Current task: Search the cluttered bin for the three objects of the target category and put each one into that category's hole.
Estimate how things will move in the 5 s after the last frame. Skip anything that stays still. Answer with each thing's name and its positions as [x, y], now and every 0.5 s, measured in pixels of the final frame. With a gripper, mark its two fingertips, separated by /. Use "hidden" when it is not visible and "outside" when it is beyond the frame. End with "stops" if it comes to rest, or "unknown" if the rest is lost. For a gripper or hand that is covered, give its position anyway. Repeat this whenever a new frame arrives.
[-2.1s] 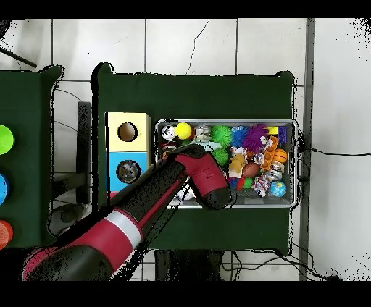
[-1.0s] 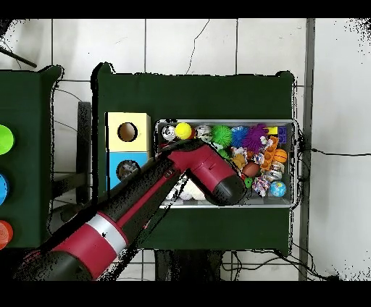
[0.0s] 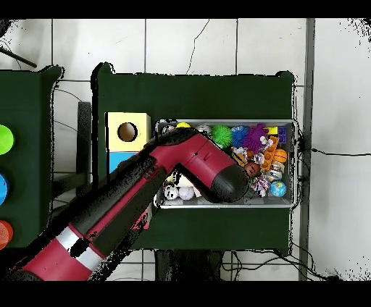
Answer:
cream knitted cloth: [206, 179] hidden hidden hidden hidden hidden hidden hidden [274, 176] stops
robot gripper: [209, 175]/[214, 175] [210, 174]/[215, 174] [213, 175]/[218, 175] [216, 176]/[221, 176] [228, 177]/[233, 177] [241, 177]/[246, 177] [251, 177]/[256, 177] [261, 177]/[265, 177] [273, 177]/[277, 177] [276, 176]/[281, 176] [272, 175]/[282, 175]

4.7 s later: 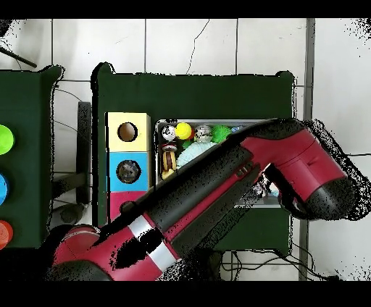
cream knitted cloth: [277, 175] [273, 175] [264, 172] stops
robot gripper: [276, 176]/[281, 176] [270, 175]/[283, 175] [260, 171]/[276, 171] [243, 167]/[259, 167] [232, 165]/[248, 165] [220, 162]/[236, 162] [209, 160]/[226, 160] [202, 158]/[219, 158] [198, 155]/[215, 155] [196, 152]/[213, 152] [189, 151]/[205, 151]

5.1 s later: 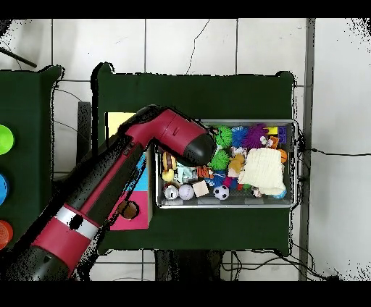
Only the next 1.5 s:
robot gripper: [187, 151]/[203, 151] [179, 153]/[195, 153] [180, 158]/[196, 158] [185, 164]/[201, 164]

